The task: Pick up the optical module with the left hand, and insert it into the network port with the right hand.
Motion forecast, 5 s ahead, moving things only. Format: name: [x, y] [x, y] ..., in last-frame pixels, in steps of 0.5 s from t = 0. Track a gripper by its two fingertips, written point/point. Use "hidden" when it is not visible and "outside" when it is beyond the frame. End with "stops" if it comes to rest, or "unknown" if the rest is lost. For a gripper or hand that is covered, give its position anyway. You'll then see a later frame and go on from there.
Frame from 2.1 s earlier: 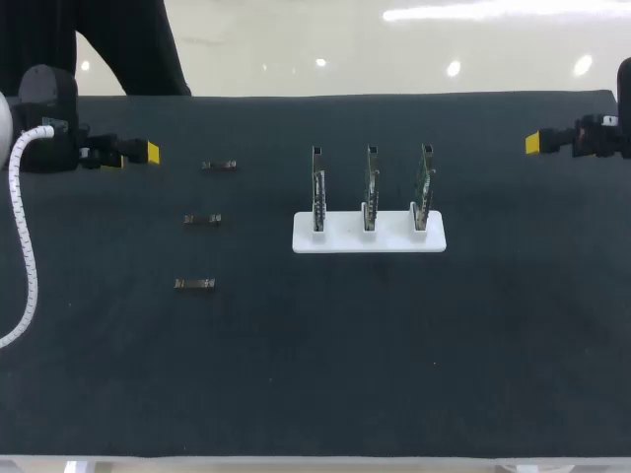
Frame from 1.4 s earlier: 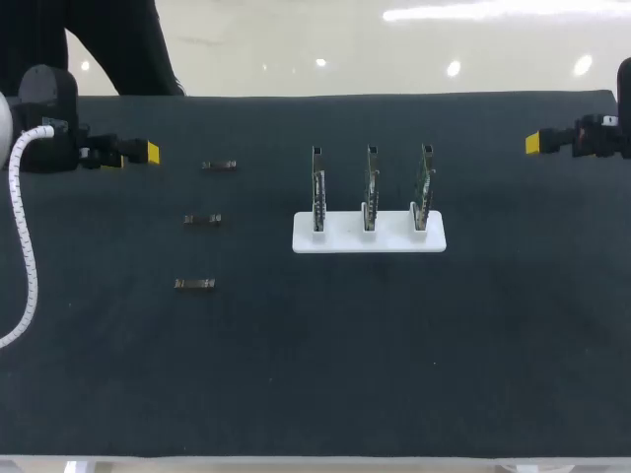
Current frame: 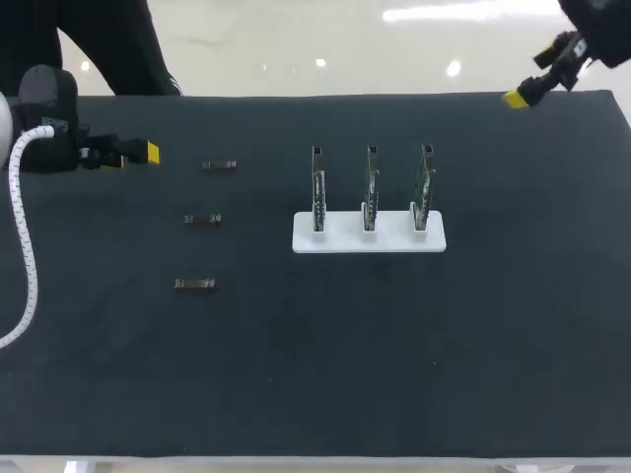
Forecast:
robot's left gripper: [115, 163]/[161, 157] [115, 163]/[161, 157] [115, 163]/[161, 157] [115, 163]/[161, 157] [112, 177]/[147, 194] [118, 161]/[132, 202] [132, 150]/[134, 199] [139, 172]/[130, 223] [152, 200]/[136, 248] [156, 201]/[141, 249] [170, 220]/[157, 269]
robot's right gripper: [512, 102]/[539, 66] [472, 117]/[478, 76] [428, 124]/[437, 86] [428, 129]/[440, 91] stops

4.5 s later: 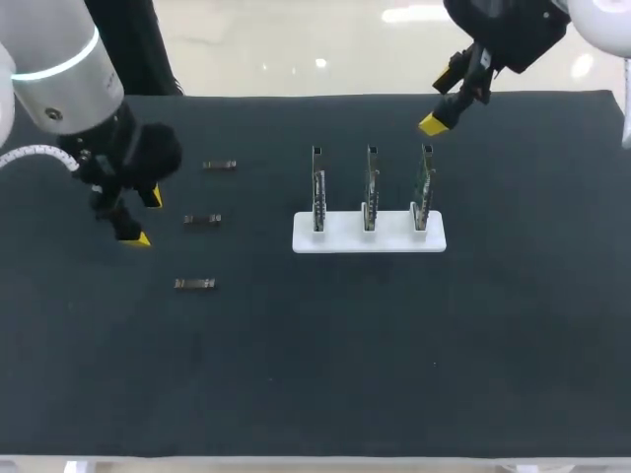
small metal optical module: [194, 284] [194, 284] [194, 284] [194, 284] [194, 284] [194, 284] [194, 284] [193, 271] [190, 238] [185, 208] [171, 191]
robot's left gripper: [156, 201]/[141, 249] [170, 220]/[157, 269] [173, 252]/[160, 302] [187, 254]/[176, 303] [191, 259]/[180, 307] [187, 262]/[177, 309] [184, 274]/[179, 297] [187, 271]/[184, 290] [188, 232]/[184, 252] [177, 207]/[172, 227] [167, 195]/[161, 215]

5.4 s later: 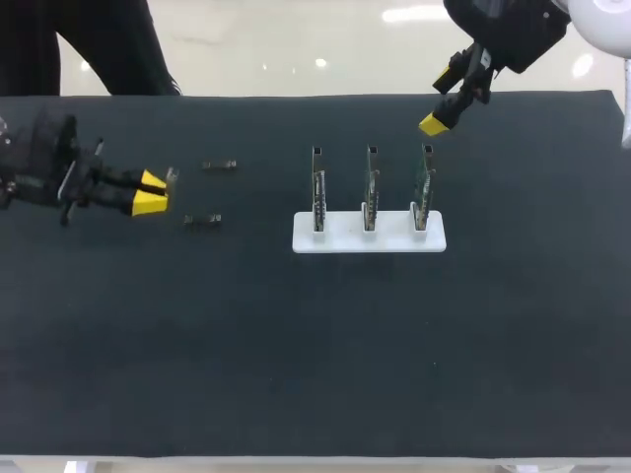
small metal optical module: [171, 187] [207, 158] [238, 131] [251, 120] [267, 129] [275, 131] stops
robot's left gripper: [169, 191]/[163, 211] [217, 154]/[211, 173] [241, 134]/[238, 153] [255, 124]/[252, 143] [269, 131]/[267, 149] [277, 134]/[276, 151] stops
robot's right gripper: [428, 130]/[440, 91] [428, 130]/[440, 91] [428, 130]/[440, 91] [428, 130]/[440, 91] [428, 129]/[440, 91] [428, 129]/[440, 91] [426, 128]/[436, 89] [393, 107]/[394, 66] [329, 112]/[335, 71] [286, 121]/[300, 81] [264, 138]/[279, 96]

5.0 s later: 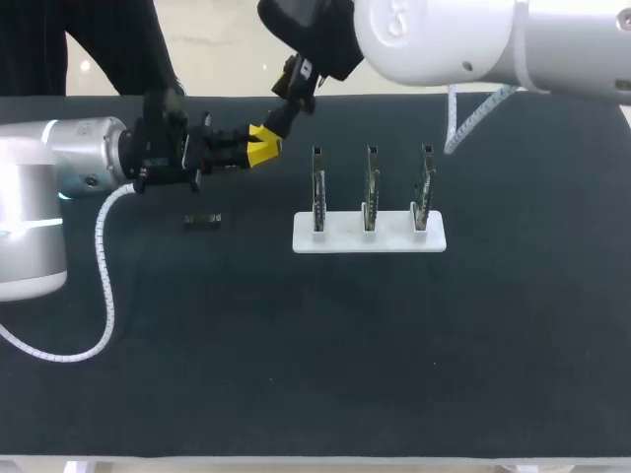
small metal optical module: [275, 131] [275, 131] [275, 131] [275, 130] [277, 127] [275, 123] [273, 120] [274, 118] [291, 122] [307, 125] [320, 129]
robot's left gripper: [277, 134]/[276, 151] [277, 134]/[276, 151] [277, 134]/[276, 152] [276, 122]/[273, 164] [237, 114]/[231, 156] [184, 103]/[167, 144] [170, 102]/[146, 141] stops
robot's right gripper: [264, 138]/[279, 96] [266, 134]/[275, 108] [268, 124]/[271, 118] [269, 123]/[271, 116] [270, 119]/[272, 112] [266, 114]/[269, 107] [264, 111]/[266, 104] [262, 109]/[265, 102] [283, 109]/[284, 102] [305, 114]/[305, 107] [317, 124]/[317, 117]

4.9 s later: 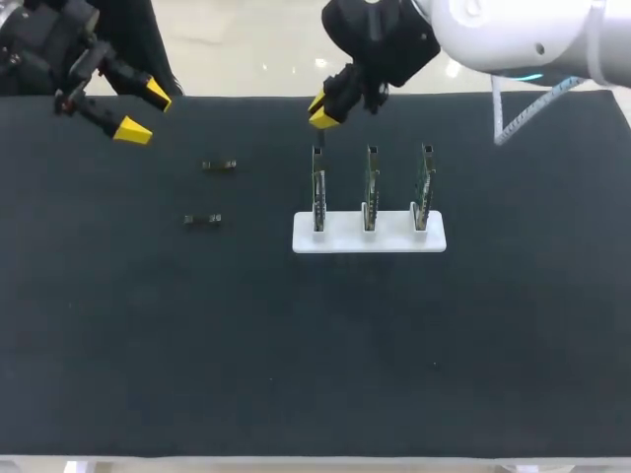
small metal optical module: [320, 128] [320, 131] [319, 131] [315, 130] [317, 131] [317, 133] [317, 135] [318, 137] [317, 140] stops
robot's right gripper: [316, 123]/[316, 115] [319, 127]/[319, 119] [316, 125]/[316, 118] [312, 123]/[312, 117] [313, 123]/[313, 117] [313, 125]/[313, 119] [313, 127]/[313, 121] [314, 129]/[315, 123] [314, 133]/[314, 126] [312, 144]/[314, 117] [314, 134]/[316, 107]

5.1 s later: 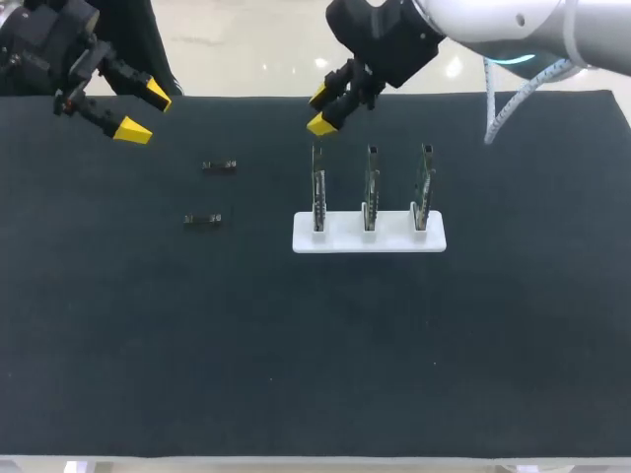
small metal optical module: [317, 144] [317, 144] [317, 147] [315, 153] [315, 156] stops
robot's right gripper: [314, 130]/[316, 108] [313, 122]/[313, 122] [312, 126]/[312, 126] [310, 134]/[311, 133] [309, 139]/[309, 138] [308, 140]/[308, 140] [312, 131]/[313, 131] [362, 104]/[362, 103] [426, 110]/[426, 109] [453, 118]/[453, 117] [457, 133]/[449, 103]

